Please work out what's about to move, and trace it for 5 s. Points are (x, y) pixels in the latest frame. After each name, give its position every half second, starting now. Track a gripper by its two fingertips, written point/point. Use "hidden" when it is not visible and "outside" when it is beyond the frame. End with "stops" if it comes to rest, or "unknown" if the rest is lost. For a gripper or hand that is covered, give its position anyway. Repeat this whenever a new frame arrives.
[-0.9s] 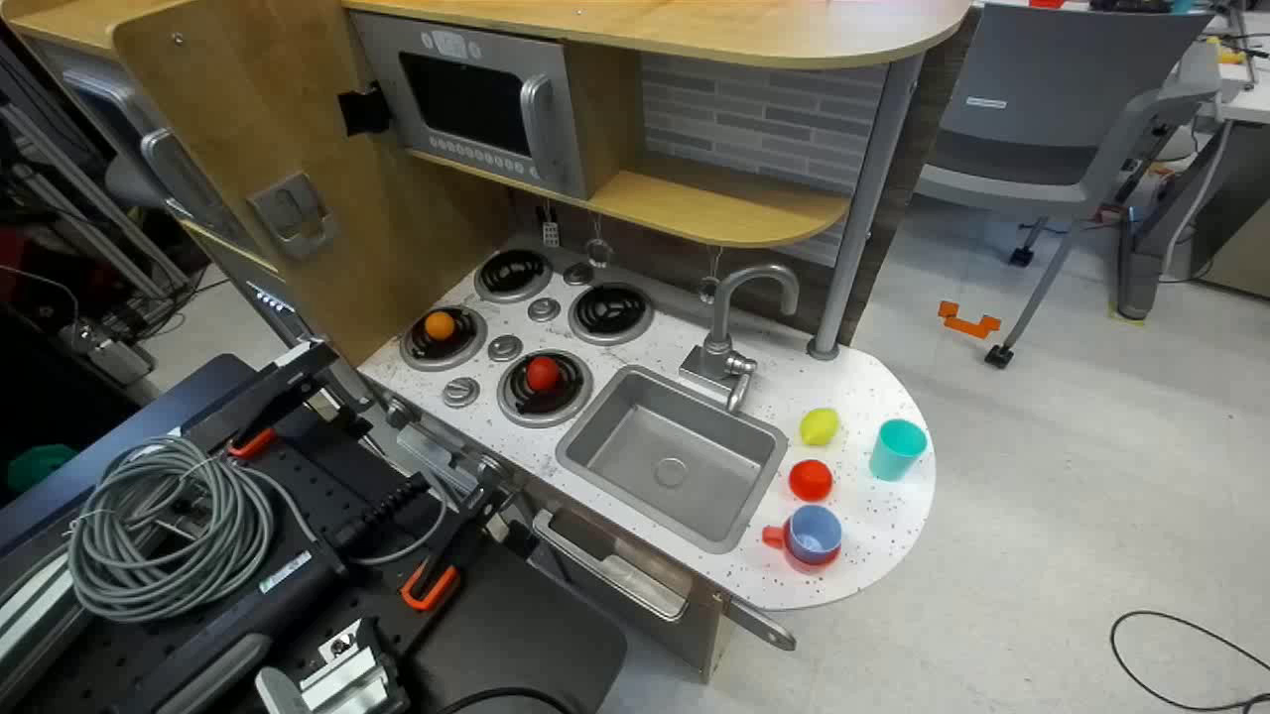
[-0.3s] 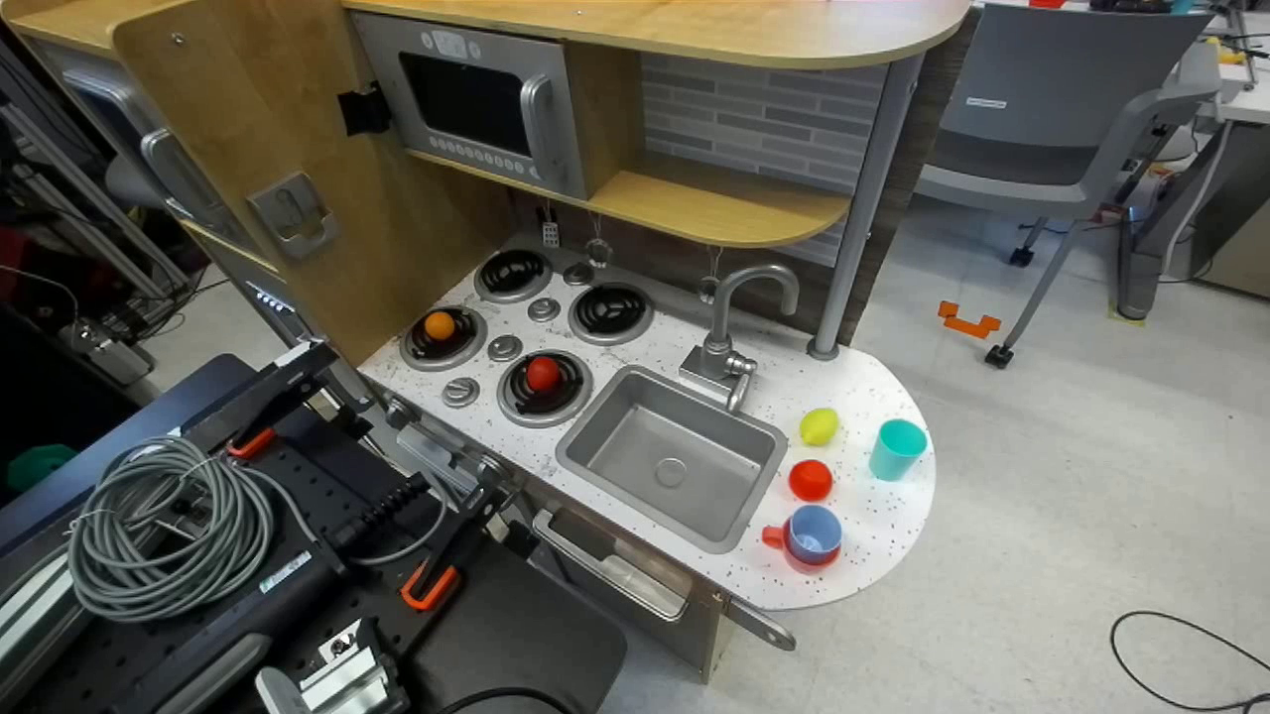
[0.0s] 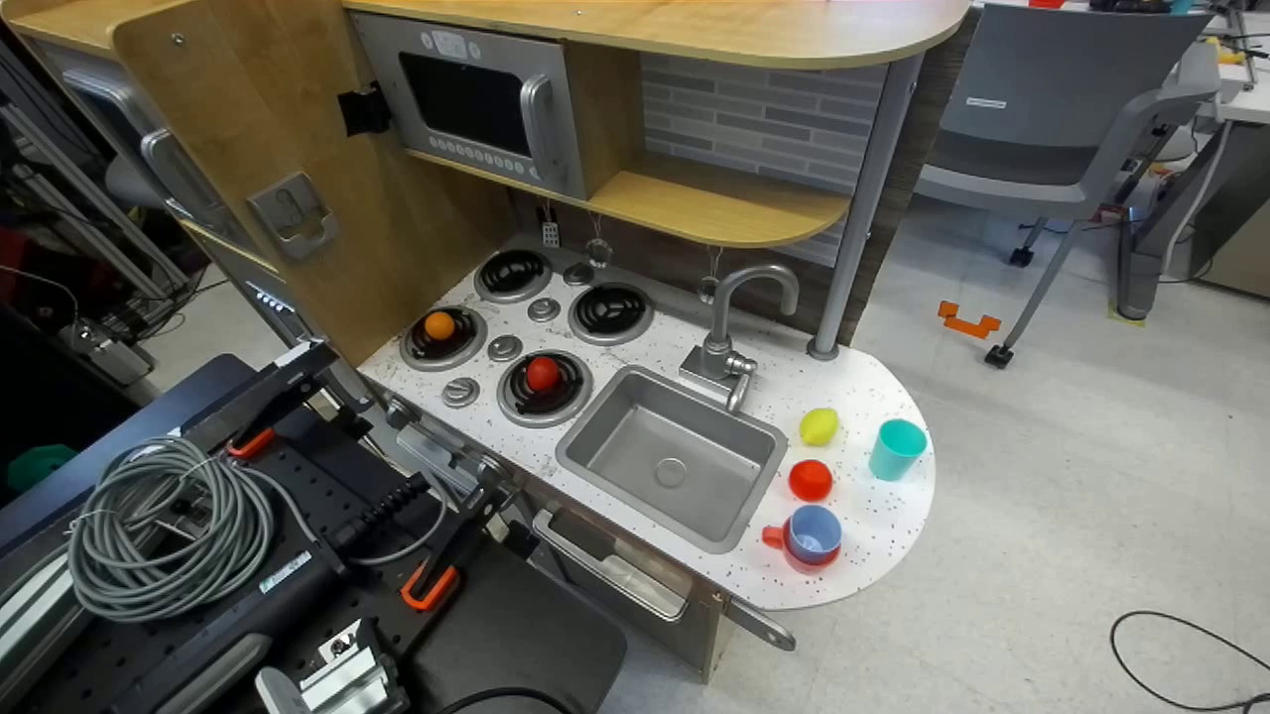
gripper: outside outside outside (256, 114)/(208, 96) (535, 237)/(459, 203) (627, 351)/(555, 312) (700, 421)/(629, 381) (768, 479)/(694, 435) (835, 542)/(754, 490) (898, 582)/(807, 527) (923, 567)/(827, 518)

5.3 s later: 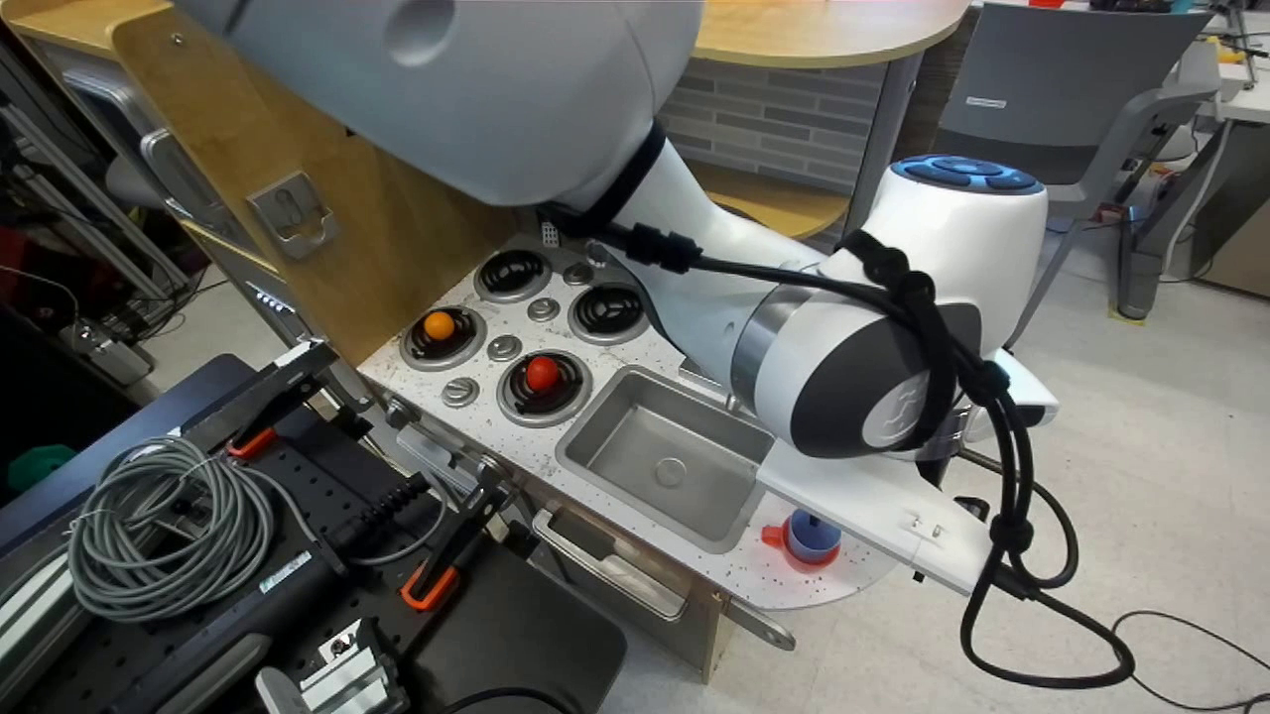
blue plastic cup: (812, 535) (812, 535) (812, 535) (805, 522) (799, 509) (745, 477) (667, 433) (637, 421) stops
gripper: (918, 570)/(823, 522) (898, 566)/(809, 523) (862, 553)/(825, 535) (842, 528)/(839, 526) (831, 526)/(828, 524) (781, 478)/(777, 477) (672, 437)/(669, 435) (642, 441)/(640, 440) (644, 436)/(642, 434) (651, 432)/(641, 425) (667, 445)/(629, 417)

